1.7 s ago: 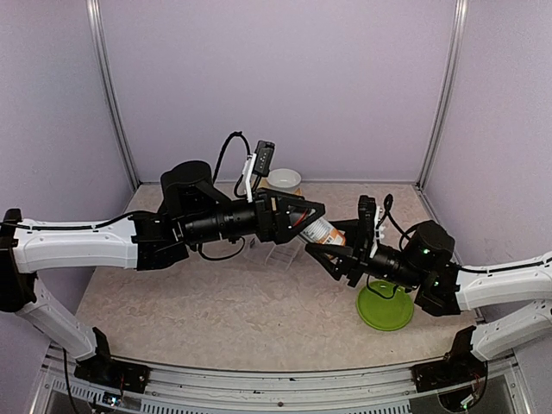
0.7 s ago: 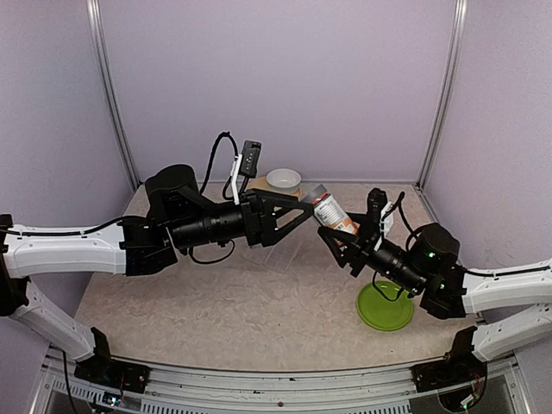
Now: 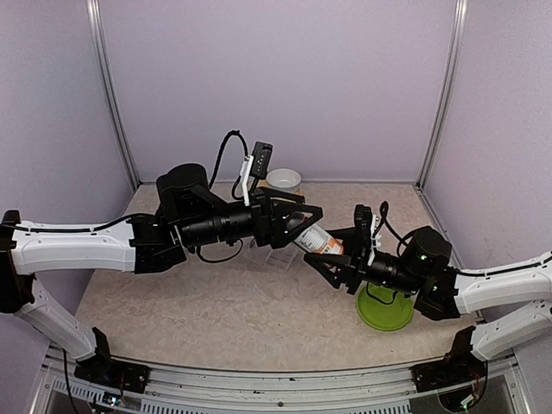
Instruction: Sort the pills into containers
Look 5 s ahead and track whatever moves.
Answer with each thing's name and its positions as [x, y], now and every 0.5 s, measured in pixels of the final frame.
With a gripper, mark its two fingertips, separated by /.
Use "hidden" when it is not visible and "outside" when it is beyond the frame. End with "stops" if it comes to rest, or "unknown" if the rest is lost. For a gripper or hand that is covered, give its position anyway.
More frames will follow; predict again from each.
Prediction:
pill bottle with white and orange label: [317, 241] [322, 232] [320, 238] [321, 236] [323, 231] [323, 230] [323, 235] [323, 239] [325, 240] [335, 236] [337, 239]
grey bottle cap: [297, 223] [302, 214] [299, 221] [299, 219] [302, 212] [302, 211] [302, 217] [300, 222] [302, 224] [311, 219] [313, 222]
robot's left gripper: [304, 201]/[321, 213] [302, 198]/[317, 209] [295, 195]/[312, 204] [301, 203]/[313, 212] [298, 207]/[310, 215] [297, 208]/[307, 213] [294, 214]/[305, 216] [293, 222]/[305, 222] [288, 224]/[302, 220] [282, 217]/[305, 207] [290, 200]/[307, 218]
robot's right gripper: [307, 254]/[314, 236] [311, 244]/[321, 227] [309, 252]/[316, 233] [309, 250]/[317, 231] [313, 244]/[322, 226] [313, 244]/[322, 226] [312, 249]/[322, 231] [314, 256]/[324, 236] [311, 255]/[322, 234] [319, 252]/[331, 231] [326, 255]/[335, 233]

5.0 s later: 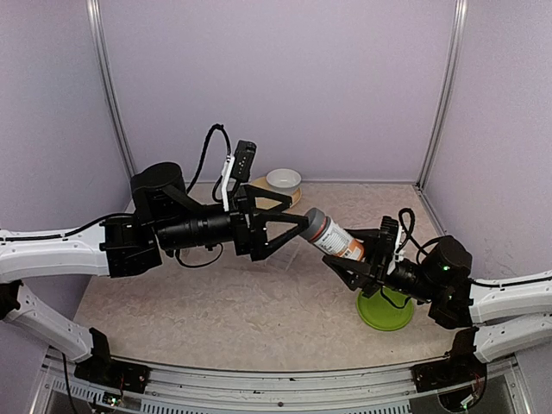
pill bottle with white and orange label: [336, 240] [325, 246] [322, 248] [321, 246] [323, 243] stops
grey bottle cap: [313, 223] [301, 229] [297, 230] [297, 228] [299, 224] [300, 220] [299, 219] [294, 216] [277, 203] [246, 211] [225, 240]
robot's left gripper: [291, 200]/[307, 221] [313, 206]/[320, 243] [312, 206]/[320, 240] [310, 209]/[318, 235] [307, 211]/[315, 232] [303, 213]/[311, 233] [301, 216]/[308, 230] [299, 222]/[307, 230] [273, 199]/[286, 200] [236, 213]/[253, 213] [216, 239]/[234, 241]
robot's right gripper: [325, 256]/[334, 234] [311, 265]/[316, 243] [310, 266]/[314, 244] [310, 262]/[315, 240] [312, 257]/[318, 236] [314, 255]/[321, 234] [315, 255]/[322, 233] [316, 259]/[324, 237] stops

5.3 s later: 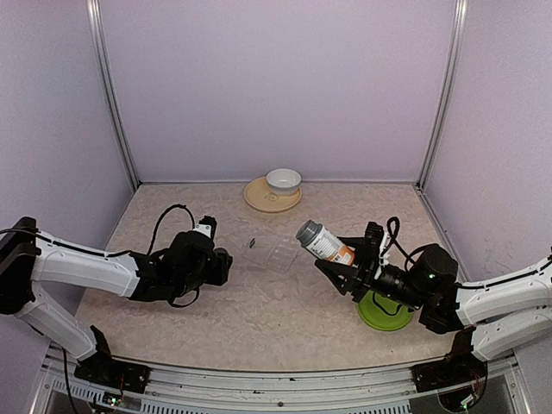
pill bottle with white and orange label: [326, 245] [328, 245] [329, 243] [329, 243] [328, 245] [326, 250] [320, 258] [313, 258] [309, 257] [304, 257] [298, 259]
grey bottle cap: [220, 258] [220, 275] [222, 280] stops
robot's left gripper: [211, 257]/[229, 259] [212, 272]/[229, 274] [213, 277]/[230, 279] [214, 281]/[231, 283] [210, 278]/[236, 280] [209, 261]/[241, 262] [209, 231]/[242, 233] [196, 229]/[229, 233] [171, 233]/[205, 231] [154, 237]/[186, 229] [155, 236]/[186, 227]
robot's right gripper: [318, 259]/[328, 240] [319, 260]/[330, 241] [320, 258]/[331, 239] [321, 257]/[331, 239] [321, 258]/[332, 241] [319, 261]/[330, 246] [314, 270]/[324, 256] [306, 269]/[317, 256] [302, 268]/[314, 256] [299, 267]/[310, 255] [292, 271]/[303, 258]

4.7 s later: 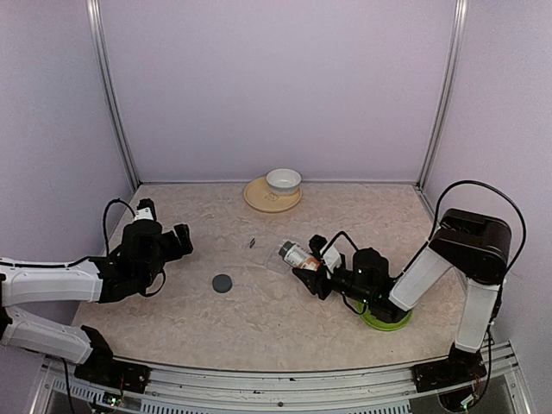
pill bottle with white and orange label: [300, 258] [297, 260] [298, 263] [300, 267] [301, 270] [299, 269] [298, 267] [297, 267] [294, 266] stops
robot's right gripper: [294, 270]/[306, 257] [292, 273]/[304, 260] [293, 275]/[305, 263] [295, 279]/[306, 267] [297, 282]/[308, 270] [295, 282]/[307, 269] [294, 280]/[305, 268] [293, 279]/[304, 267] stops

